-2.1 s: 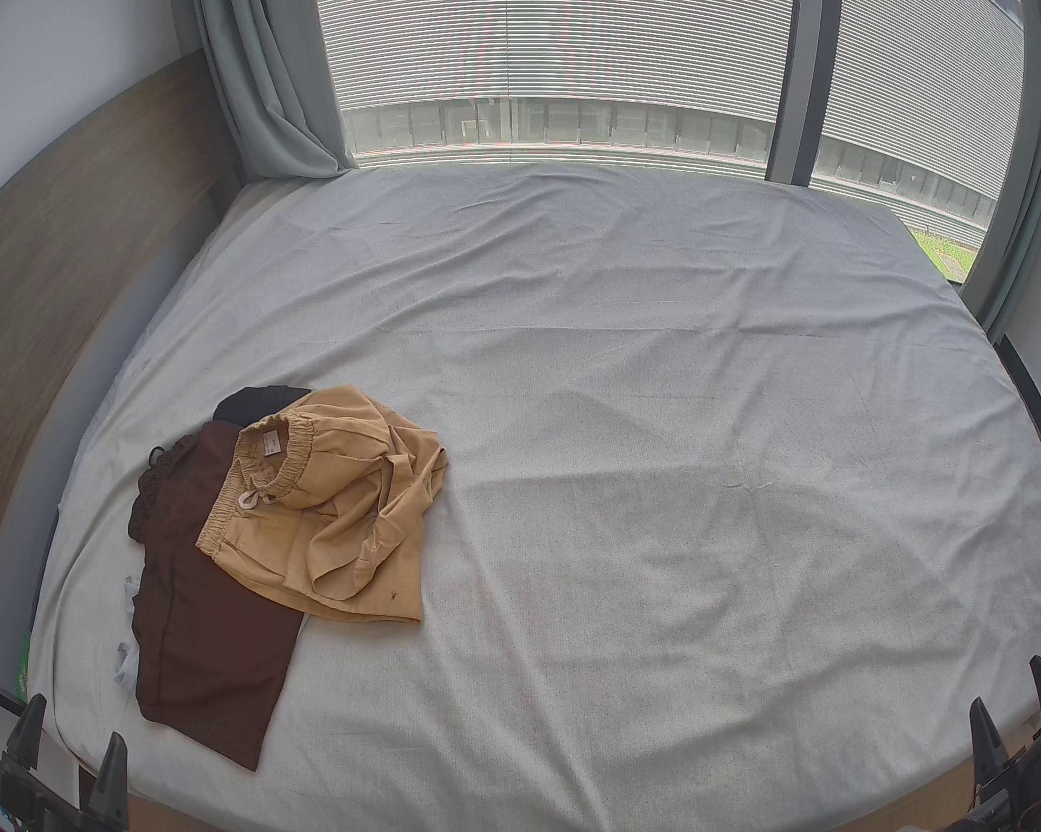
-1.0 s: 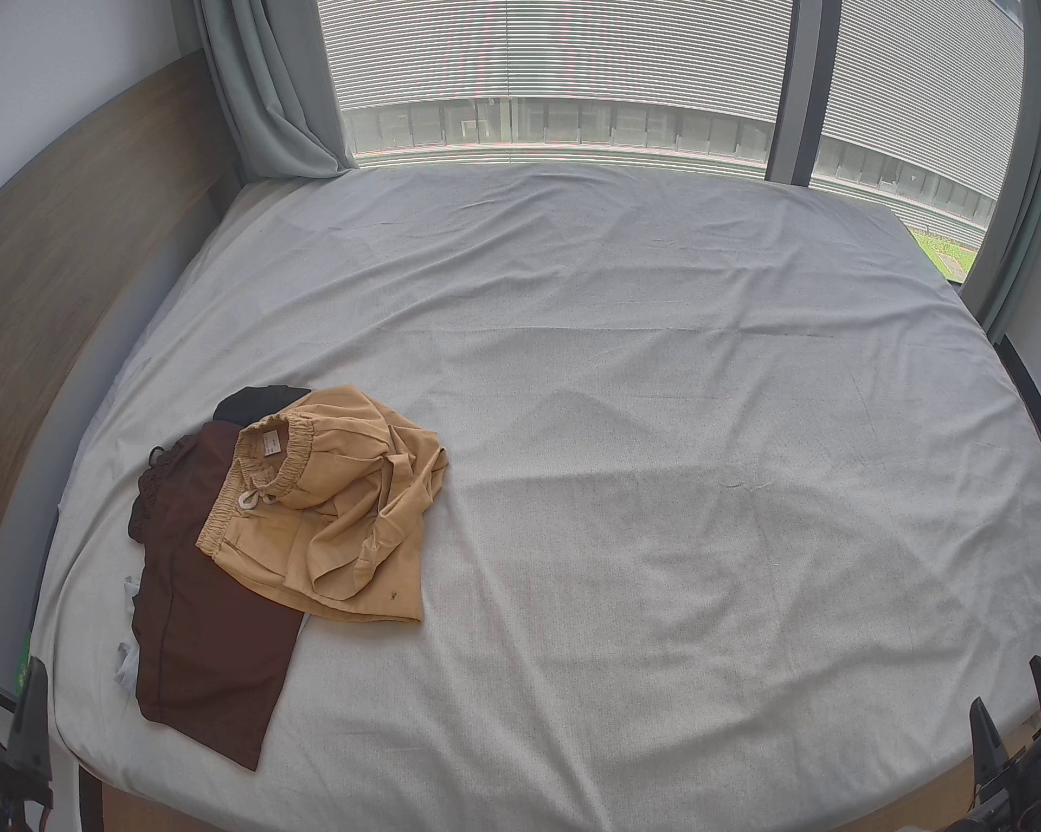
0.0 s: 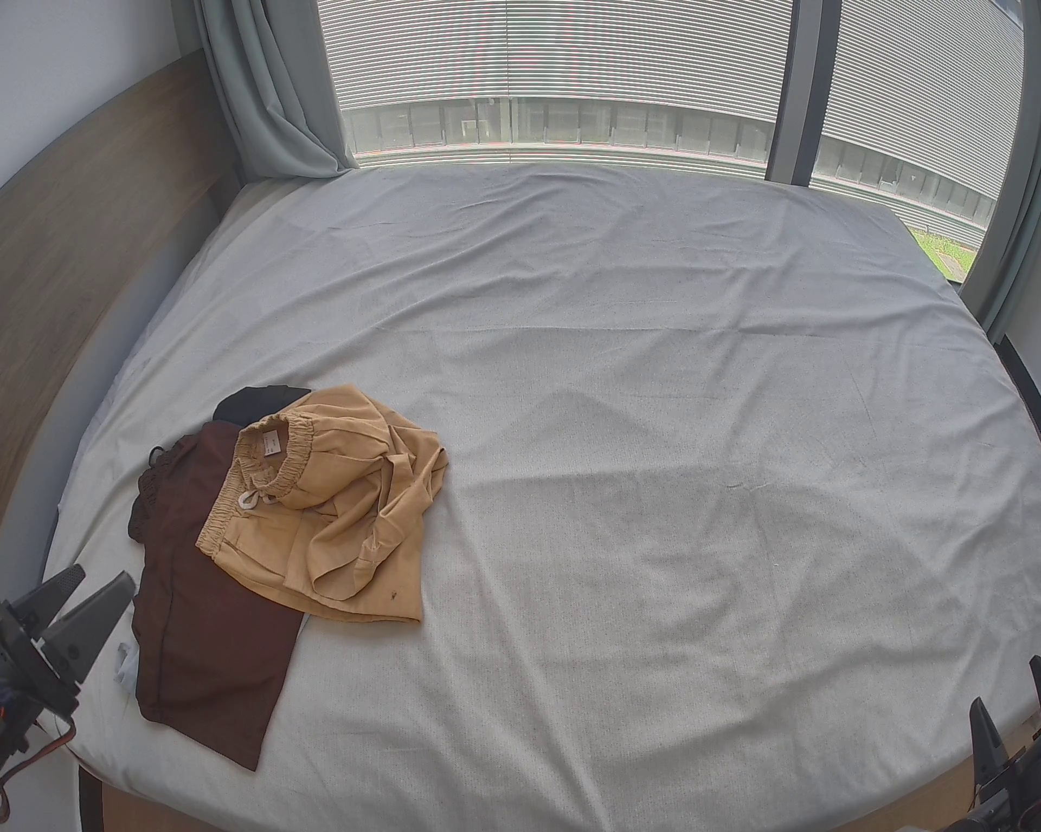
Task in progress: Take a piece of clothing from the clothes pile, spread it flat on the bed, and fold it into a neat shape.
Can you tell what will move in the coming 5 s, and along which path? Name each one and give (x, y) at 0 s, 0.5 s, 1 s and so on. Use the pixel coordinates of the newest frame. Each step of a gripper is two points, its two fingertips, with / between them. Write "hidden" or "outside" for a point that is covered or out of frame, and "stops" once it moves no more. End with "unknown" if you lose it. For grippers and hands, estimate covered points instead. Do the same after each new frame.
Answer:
robot's left gripper: (82, 571)/(128, 582) (133, 525)/(186, 523) (154, 495)/(201, 489) (185, 466)/(233, 459) (214, 458)/(261, 448) (244, 455)/(291, 444) (284, 444)/(331, 436) (313, 444)/(360, 437) (333, 446)/(352, 444) (332, 445)/(335, 444) (310, 457)/(312, 456)

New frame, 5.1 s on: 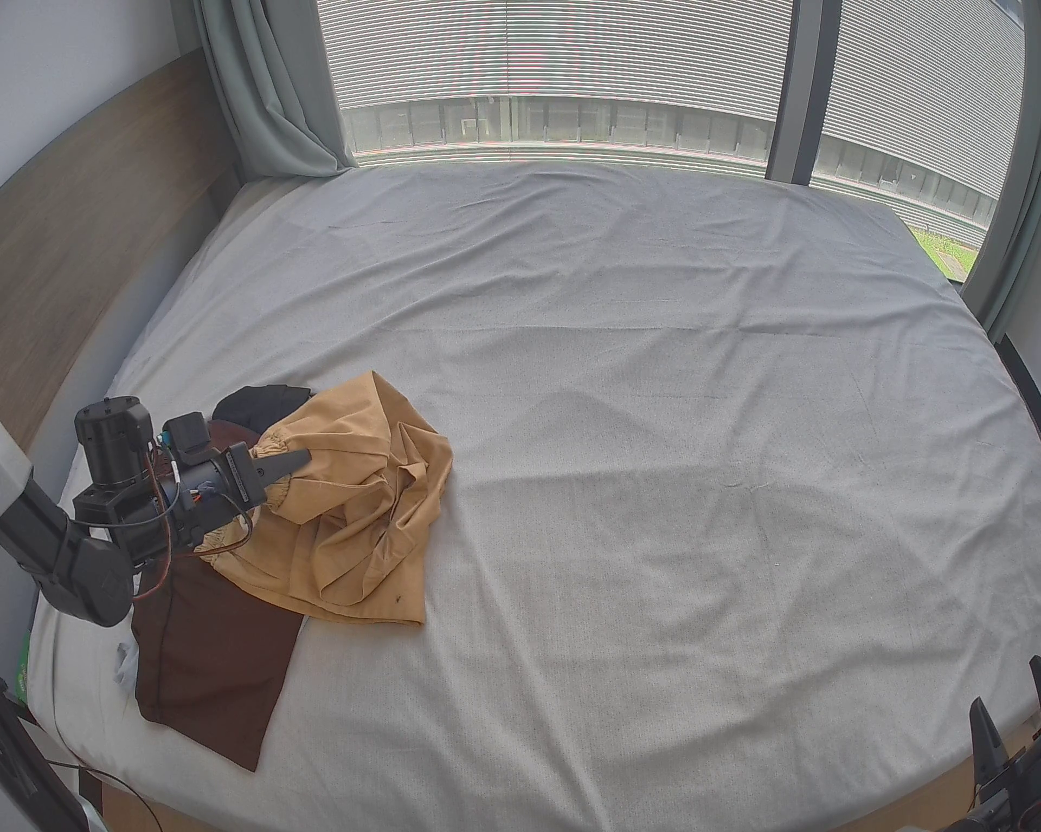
tan drawstring shorts: (337, 502) (338, 501) (338, 492) (349, 489) (363, 484) (402, 473) (482, 474) (557, 520) (615, 569) (689, 582) (803, 565)
robot's left gripper: (307, 459)/(309, 457) (307, 446)/(309, 445) (308, 386)/(309, 383) (326, 338)/(327, 333) (385, 333)/(386, 328) (443, 305)/(444, 300) (533, 301)/(535, 296) (645, 363)/(648, 358) (738, 455)/(742, 451) (847, 448)/(851, 444) (951, 241)/(954, 234)

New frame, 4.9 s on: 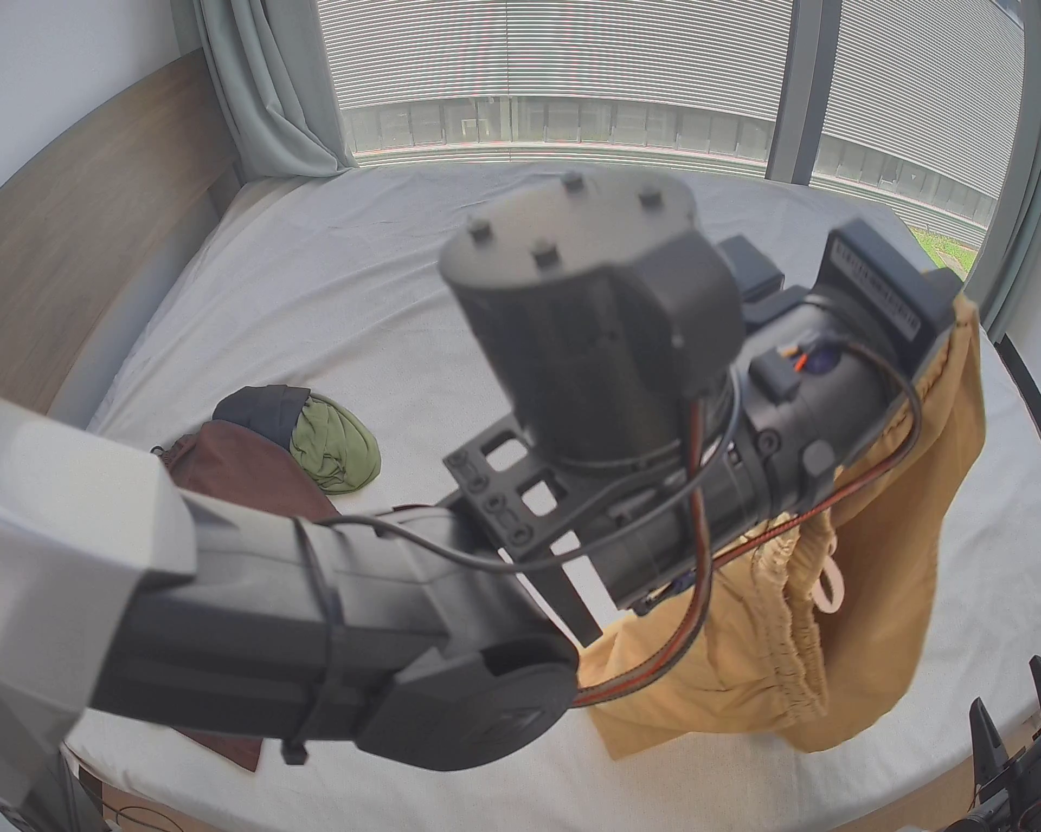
tan drawstring shorts: (808, 572) (765, 550) (664, 580) (652, 589) (632, 590) (601, 585) (590, 592) stops
robot's left gripper: (951, 278)/(954, 271) (793, 351)/(796, 346) (634, 439)/(637, 436) (563, 474)/(565, 472) (484, 473)/(486, 471) (405, 462)/(408, 461) (397, 488)/(401, 488) (399, 497)/(402, 496) (389, 496)/(392, 496) stops
robot's right gripper: (977, 699)/(1033, 658) (977, 699)/(1033, 658) (977, 699)/(1033, 658) (977, 699)/(1033, 658) (978, 699)/(1033, 658) (978, 699)/(1033, 658) (977, 699)/(1033, 658) (977, 699)/(1033, 658) (1000, 678)/outside (1011, 615)/(1040, 574) (946, 512)/(964, 489)

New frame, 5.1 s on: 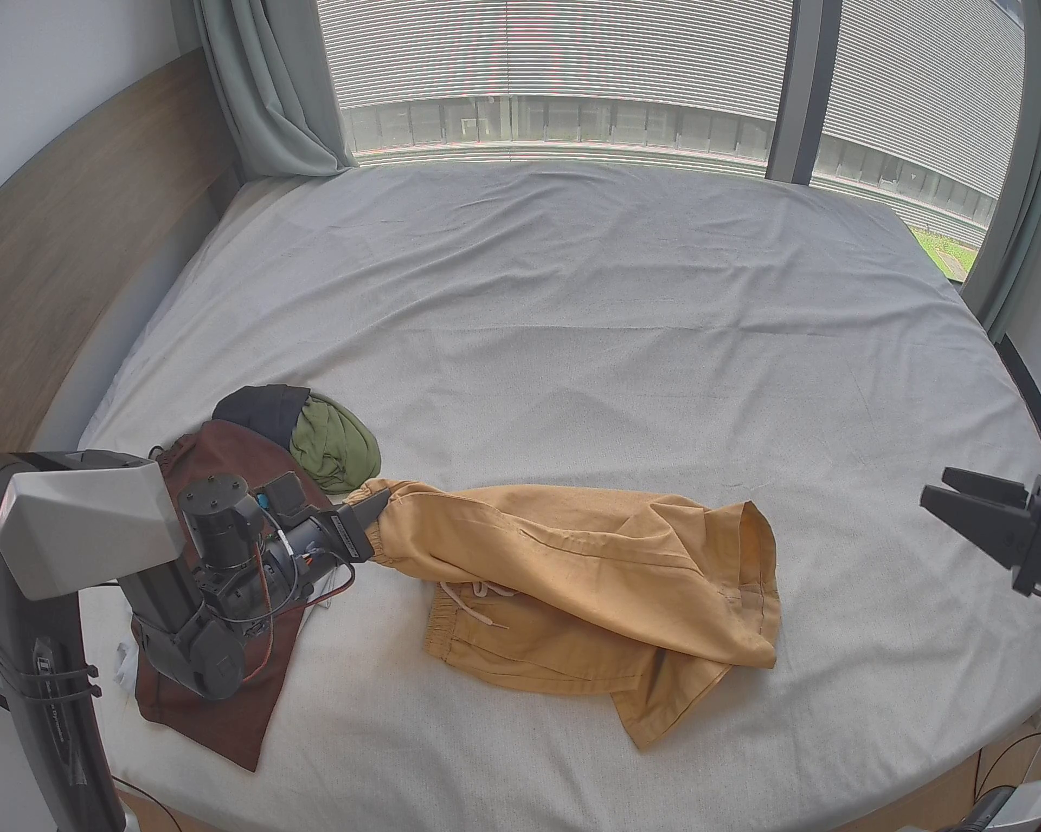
robot's left gripper: (385, 496)/(389, 496) (379, 495)/(382, 495) (369, 493)/(372, 493) (370, 495)/(373, 495) (363, 492)/(366, 491) stops
robot's right gripper: (928, 488)/(948, 469) (821, 458)/(855, 461) (753, 512)/(795, 516) (724, 542)/(767, 549) (708, 552)/(750, 568) (699, 575)/(742, 592) (690, 597)/(731, 622) (687, 568)/(722, 600) (694, 559)/(726, 589) (714, 579)/(716, 580) (721, 591)/(723, 593)

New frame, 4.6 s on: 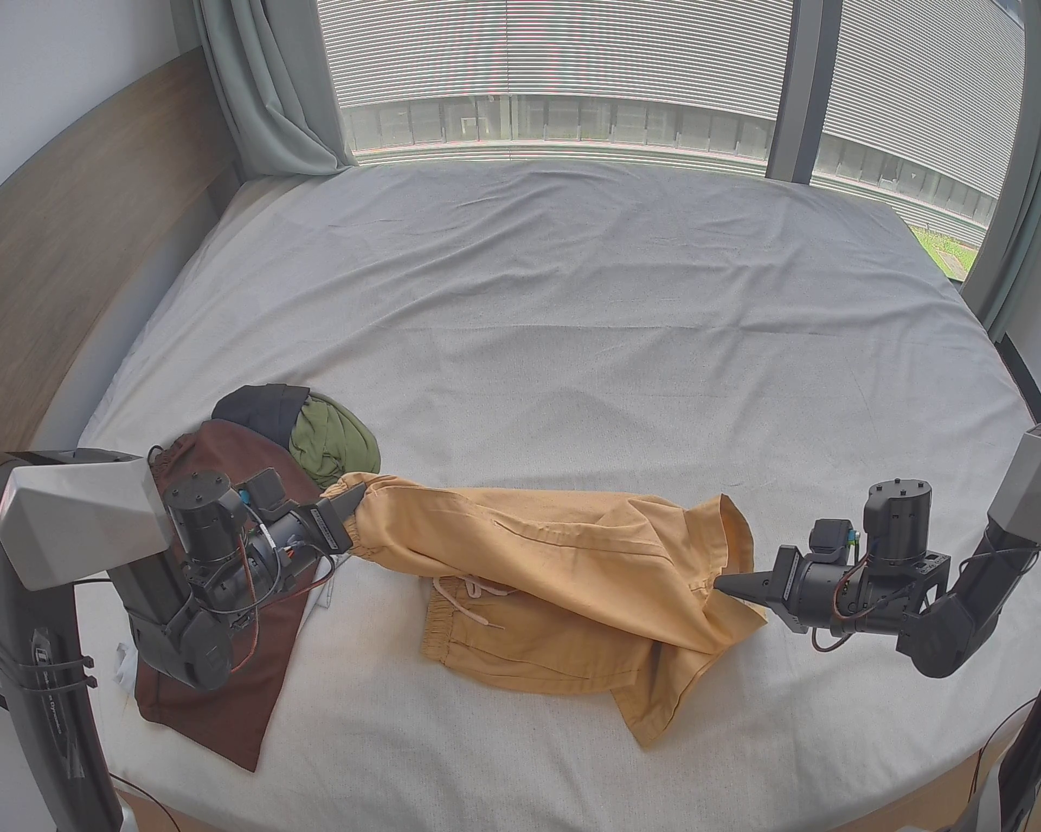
robot's left gripper: (361, 490)/(364, 489) (362, 490)/(365, 489) (361, 488)/(365, 487) (361, 487)/(364, 486) (361, 487)/(364, 487) (361, 485)/(364, 484) (361, 485)/(364, 485) (362, 484)/(365, 483) (360, 489)/(363, 489) (337, 487)/(340, 486) (352, 496)/(355, 496)
robot's right gripper: (716, 579)/(718, 581) (720, 594)/(724, 597) (701, 578)/(732, 600) (714, 594)/(715, 596) (712, 570)/(729, 581) (687, 554)/(720, 571) (698, 559)/(700, 560) (714, 508)/(715, 509) (716, 522)/(717, 523) (718, 538)/(721, 541) (691, 546)/(719, 560)

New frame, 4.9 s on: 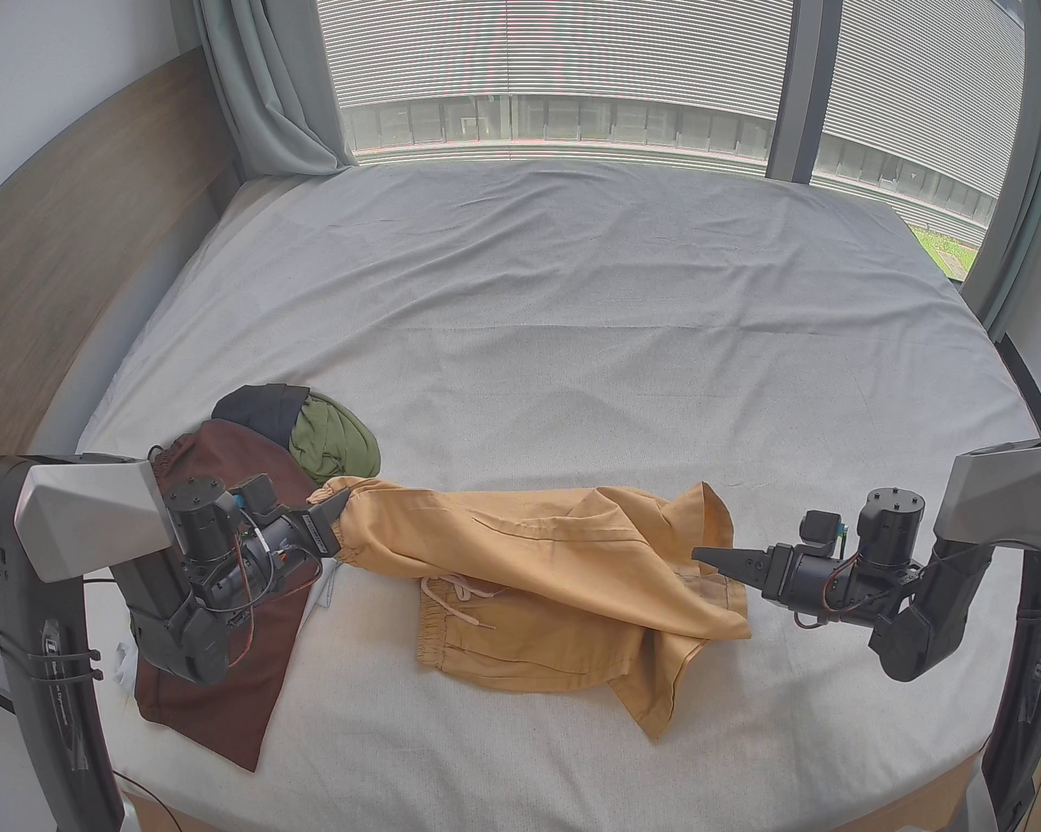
robot's left gripper: (346, 495)/(349, 495) (363, 495)/(367, 494) (368, 495)/(371, 495) (367, 494)/(370, 494) (365, 493)/(368, 493) (363, 495)/(366, 495) (364, 496)/(367, 495) (365, 497)/(368, 496) (367, 498)/(370, 498) (369, 501)/(372, 501) (369, 486)/(372, 486)
robot's right gripper: (695, 550)/(721, 565) (665, 541)/(694, 551) (668, 548)/(669, 548) (688, 511)/(688, 512) (683, 531)/(683, 533) (667, 574)/(668, 575) (663, 561)/(678, 575) (657, 587)/(675, 582) (655, 598)/(675, 578) (668, 575)/(669, 574) (672, 570)/(673, 569)

